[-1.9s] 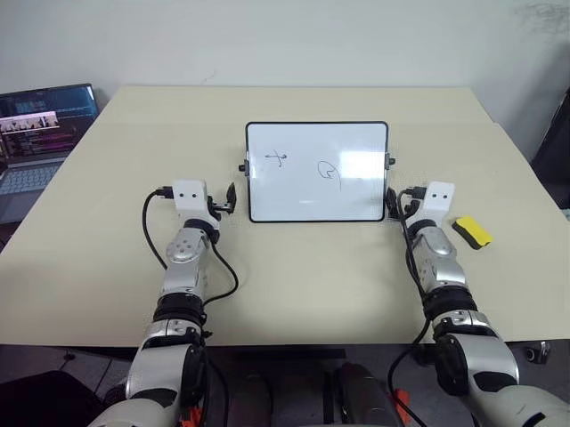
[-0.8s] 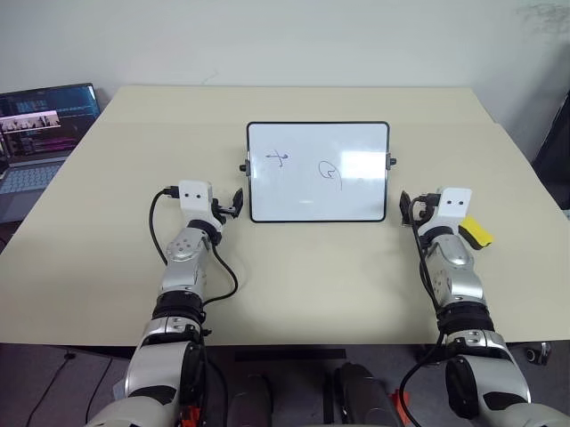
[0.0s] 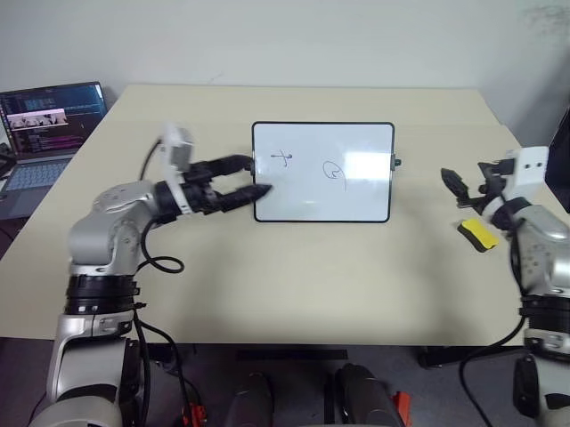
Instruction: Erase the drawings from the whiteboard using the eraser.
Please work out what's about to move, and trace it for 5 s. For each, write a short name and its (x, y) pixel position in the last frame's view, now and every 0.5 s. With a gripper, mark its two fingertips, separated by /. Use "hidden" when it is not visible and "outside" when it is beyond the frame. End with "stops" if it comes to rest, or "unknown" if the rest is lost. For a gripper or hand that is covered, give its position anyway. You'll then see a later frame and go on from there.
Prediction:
yellow and black eraser: (474, 232) (474, 232) (474, 232) (472, 231) (469, 231) (445, 214) (399, 185) (346, 150) (306, 143) (273, 139) (270, 163)
left gripper: (273, 187)/(254, 160) (363, 248)/(355, 210) (363, 265)/(355, 226) (355, 264)/(347, 227) (348, 258)/(339, 222) (292, 204)/(273, 172) (262, 189)/(237, 161) (251, 193)/(224, 167) (256, 196)/(229, 168) (257, 199)/(231, 172) (250, 199)/(224, 171)
right gripper: (442, 169)/(478, 163) (474, 198)/(507, 194) (463, 224)/(492, 214) (460, 229)/(475, 221) (458, 229)/(469, 222) (434, 213)/(446, 204) (388, 187)/(400, 175) (336, 153)/(349, 140) (297, 146)/(310, 135) (264, 143)/(277, 133) (262, 166)/(274, 156)

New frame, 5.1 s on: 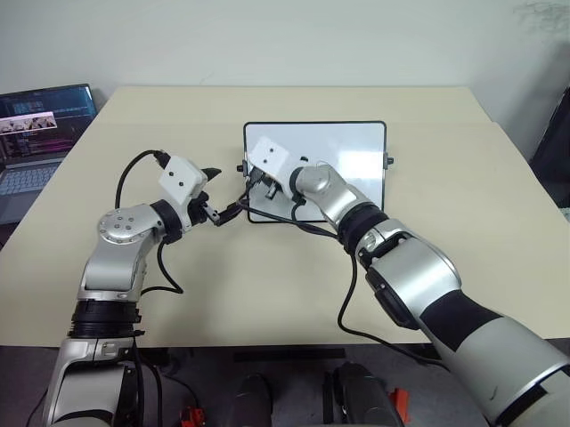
yellow and black eraser: (269, 169) (277, 170) (275, 172) (278, 166) (287, 145) (262, 159) (269, 149) (278, 135) (327, 159) (375, 165) (394, 162)
left gripper: (248, 199)/(222, 171) (248, 197)/(220, 169) (249, 195)/(221, 167) (249, 194)/(222, 165) (249, 194)/(221, 166) (245, 198)/(217, 169) (248, 195)/(220, 166) (254, 189)/(226, 160) (258, 190)/(232, 158) (249, 192)/(224, 160) (246, 191)/(221, 158)
right gripper: (261, 173)/(273, 162) (269, 174)/(282, 163) (267, 176)/(280, 165) (270, 170)/(283, 159) (278, 148)/(292, 138) (254, 163)/(267, 152) (261, 152)/(274, 141) (269, 138)/(282, 126) (319, 163)/(331, 150) (366, 169)/(378, 154) (384, 166)/(396, 150)

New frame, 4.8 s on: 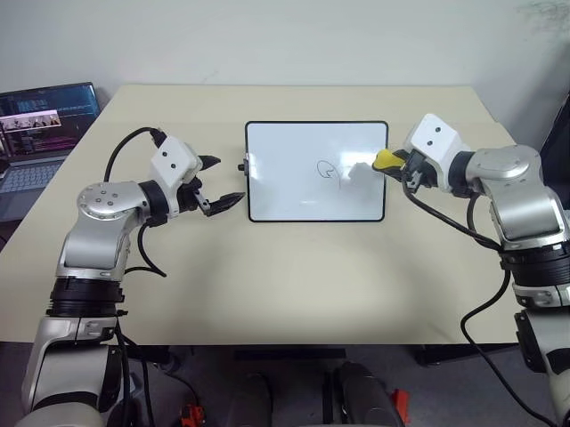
yellow and black eraser: (393, 165) (394, 159) (392, 152) (356, 157) (347, 149) (334, 150) (312, 181) (335, 170) (340, 177) (329, 199) (344, 193)
left gripper: (246, 193)/(221, 160) (246, 189)/(222, 155) (248, 184)/(223, 149) (253, 187)/(228, 152) (258, 189)/(234, 156) (258, 190)/(233, 156) (257, 191)/(233, 157) (257, 189)/(232, 154) stops
right gripper: (384, 169)/(395, 153) (384, 163)/(396, 146) (381, 157)/(393, 140) (347, 160)/(359, 148) (340, 152)/(352, 140) (327, 154)/(338, 142) (306, 184)/(317, 173) (328, 173)/(340, 162) (333, 180)/(344, 169) (322, 203)/(333, 192) (337, 197)/(348, 185)

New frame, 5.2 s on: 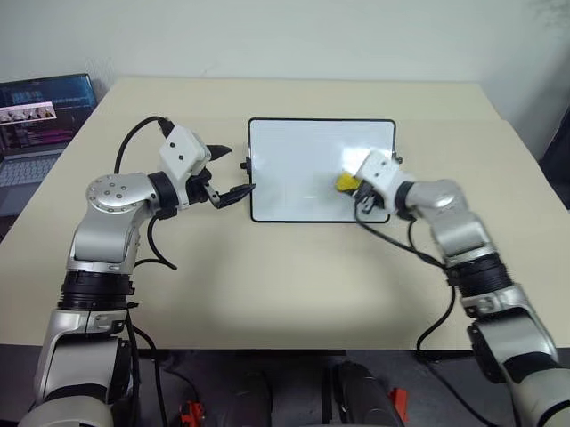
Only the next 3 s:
yellow and black eraser: (354, 186) (400, 169) (419, 158) (410, 127) (401, 130) (399, 137) (400, 141)
left gripper: (256, 184)/(232, 149) (248, 188)/(226, 152) (245, 194)/(223, 158) (245, 194)/(223, 158) (247, 191)/(223, 155) (246, 188)/(223, 150) (243, 183)/(220, 145)
right gripper: (346, 190)/(358, 177) (392, 173)/(403, 157) (410, 162)/(421, 145) (398, 133)/(411, 115) (388, 135)/(401, 116) (387, 142)/(399, 124) (387, 146)/(399, 128)

